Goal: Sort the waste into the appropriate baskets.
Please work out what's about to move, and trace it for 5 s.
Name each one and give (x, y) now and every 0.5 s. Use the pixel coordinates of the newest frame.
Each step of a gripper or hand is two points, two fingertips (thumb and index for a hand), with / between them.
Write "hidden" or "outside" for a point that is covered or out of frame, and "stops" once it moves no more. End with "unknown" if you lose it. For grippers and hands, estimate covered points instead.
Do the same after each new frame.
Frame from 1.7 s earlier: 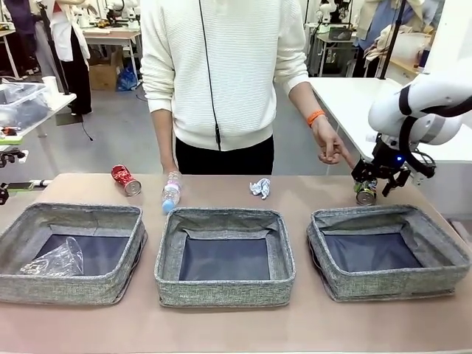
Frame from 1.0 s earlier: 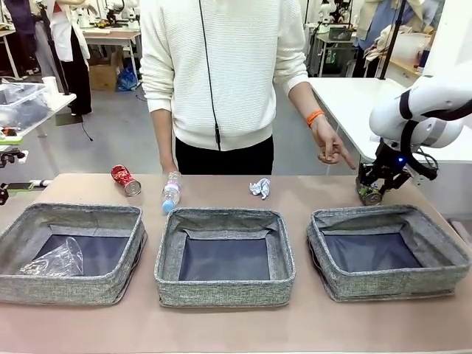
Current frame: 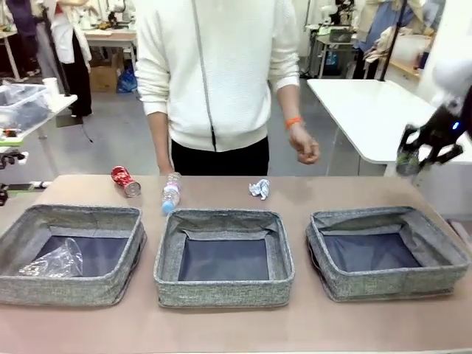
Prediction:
black Pepsi can: (408, 161) (414, 177) (363, 154) (274, 128) (245, 98) (253, 60) (254, 48) (251, 52) stops
hand on the left: (173, 181)/(169, 190) (163, 181)/(160, 190) (159, 181)/(156, 190) (159, 180)/(156, 190) (165, 180)/(161, 190) (174, 181)/(170, 190) (179, 180)/(175, 189) (182, 179)/(178, 189) (187, 173)/(190, 179) (218, 150)/(223, 167) (222, 171)/(215, 188)
hand on the right: (307, 159)/(316, 159) (265, 176)/(270, 184) (252, 181)/(257, 190) (252, 181)/(256, 190) (258, 181)/(262, 190) (268, 182)/(271, 191) (272, 182)/(275, 192) stops
robot's right gripper: (416, 170)/(400, 162) (427, 193)/(408, 183) (390, 180)/(371, 173) (267, 129)/(242, 124) (267, 116)/(239, 113) (271, 58)/(240, 52) (268, 61)/(237, 55) stops

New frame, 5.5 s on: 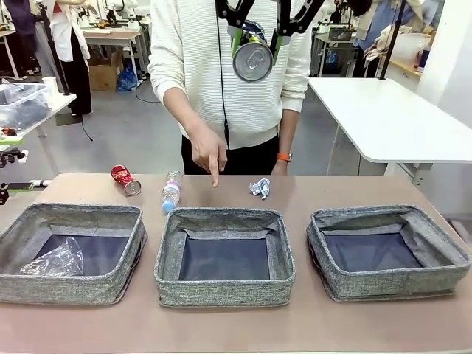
black Pepsi can: (251, 52) (232, 167) (240, 210) (242, 221) (242, 264) (238, 267) stops
hand on the left: (222, 170)/(215, 187) (221, 170)/(214, 187) (222, 169)/(215, 187) (221, 170)/(214, 187) (220, 170)/(213, 187) (215, 161)/(207, 184) (183, 171)/(179, 179) (159, 179)/(155, 188) (159, 180)/(154, 189) (166, 174)/(163, 183) (183, 160)/(183, 170)
hand on the right: (272, 179)/(277, 190) (272, 179)/(277, 190) (272, 179)/(277, 190) (272, 179)/(276, 190) (271, 180)/(275, 190) (265, 181)/(270, 190) (250, 180)/(255, 189) (244, 179)/(248, 189) (245, 179)/(249, 189) (250, 179)/(255, 189) (259, 179)/(264, 189)
robot's right gripper: (268, 61)/(237, 55) (244, 167)/(217, 165) (252, 211)/(227, 212) (261, 203)/(221, 202) (265, 200)/(218, 200) (261, 199)/(212, 195) (322, 160)/(294, 115) (401, 164)/(411, 106) (407, 161)/(419, 104) stops

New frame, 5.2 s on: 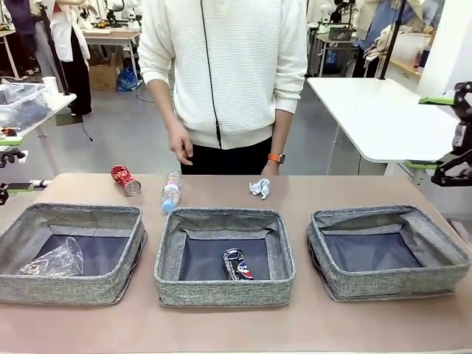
hand on the left: (190, 155)/(191, 164) (193, 138)/(178, 155) (192, 140)/(176, 158) (192, 140)/(176, 158) (191, 139)/(176, 156) (190, 139)/(175, 156) (190, 139)/(175, 156) (192, 140)/(177, 156) (193, 140)/(179, 158) stops
robot's left gripper: (21, 144)/(31, 185) (21, 144)/(31, 185) (21, 144)/(31, 185) (27, 148)/(34, 187) (137, 160)/(111, 174) (162, 182)/(131, 182) (167, 184)/(135, 185) (182, 176)/(153, 183) (187, 186)/(160, 193) (182, 195)/(167, 198) (179, 194)/(170, 196)

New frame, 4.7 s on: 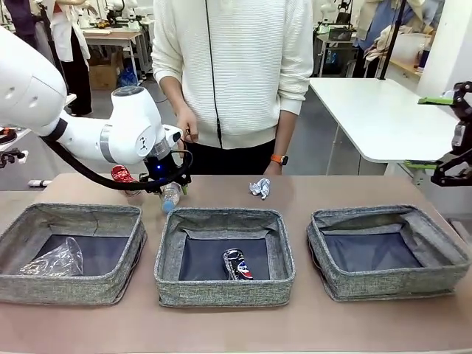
clear plastic bottle with blue cap: (171, 192) (171, 190) (168, 188) (146, 182) (116, 193) (133, 184) (182, 153) (187, 78) (192, 74) (200, 69) (215, 52)
hand on the left: (195, 141)/(181, 159) (195, 141)/(181, 158) (193, 141)/(180, 158) (188, 155)/(184, 167) (168, 172)/(167, 181) (159, 177)/(153, 187) (160, 178)/(155, 187) (167, 178)/(162, 187) (178, 178)/(173, 187) (181, 178)/(176, 187) (183, 178)/(177, 187)
hand on the right: (264, 180)/(268, 190) (264, 180)/(268, 190) (264, 180)/(268, 190) (260, 179)/(264, 189) (250, 178)/(254, 188) (245, 177)/(249, 187) (244, 177)/(249, 187) (250, 177)/(254, 187) (258, 178)/(263, 189) (263, 179)/(267, 190) (265, 179)/(269, 190)
robot's left gripper: (176, 197)/(176, 197) (179, 193)/(169, 195) (176, 193)/(169, 194) (157, 184)/(150, 186) (119, 201)/(109, 202) (129, 199)/(119, 200) (196, 160)/(182, 160) (200, 89)/(186, 90) (205, 83)/(191, 84) (215, 76)/(201, 78) (228, 63)/(214, 67)

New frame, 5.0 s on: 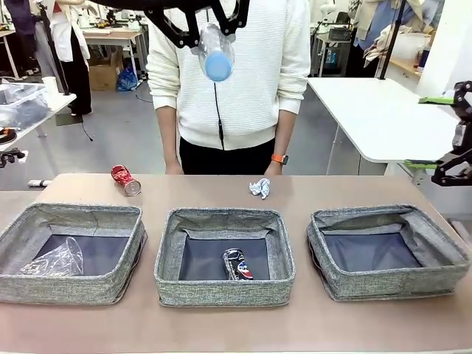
clear plastic bottle with blue cap: (215, 52) (216, 55) (216, 55) (216, 55) (216, 56) (215, 57) (122, 142) (40, 215) (41, 221) (87, 253) (102, 260)
hand on the left: (183, 178)/(177, 187) (181, 178)/(176, 187) (169, 171)/(153, 182) (157, 164)/(129, 176) (146, 162)/(110, 174) (144, 162)/(107, 176) stops
robot's left gripper: (228, 63)/(214, 67) (228, 66)/(214, 70) (228, 66)/(214, 70) (228, 66)/(214, 70) (228, 66)/(214, 70) (228, 66)/(214, 70) (145, 143)/(132, 145) (41, 236)/(27, 238) (68, 215)/(23, 225) (73, 210)/(32, 221) (83, 205)/(35, 221)

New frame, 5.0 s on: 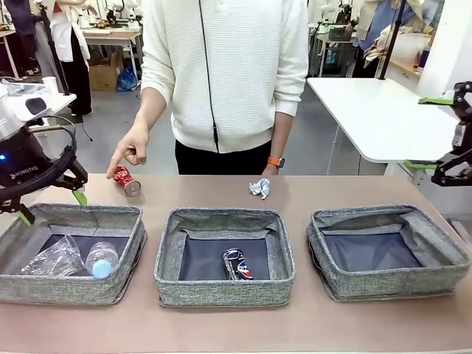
hand on the left: (142, 163)/(108, 177) (182, 156)/(185, 161) (162, 177)/(156, 187) (157, 178)/(153, 188) (162, 178)/(157, 188) (173, 171)/(166, 176) (161, 148)/(144, 159) (158, 145)/(133, 158) (159, 146)/(135, 159) stops
hand on the right: (262, 181)/(266, 190) (249, 179)/(253, 190) (242, 178)/(246, 188) (243, 178)/(247, 189) (248, 179)/(252, 190) (256, 180)/(260, 190) (257, 181)/(262, 191) stops
robot's left gripper: (83, 205)/(35, 221) (80, 165)/(54, 201) (2, 102)/(22, 159) (12, 105)/(29, 161) (9, 105)/(27, 161) (9, 105)/(27, 162) (9, 105)/(27, 162) (9, 105)/(27, 162) (63, 124)/(54, 166) (116, 166)/(83, 178) (119, 167)/(86, 179)

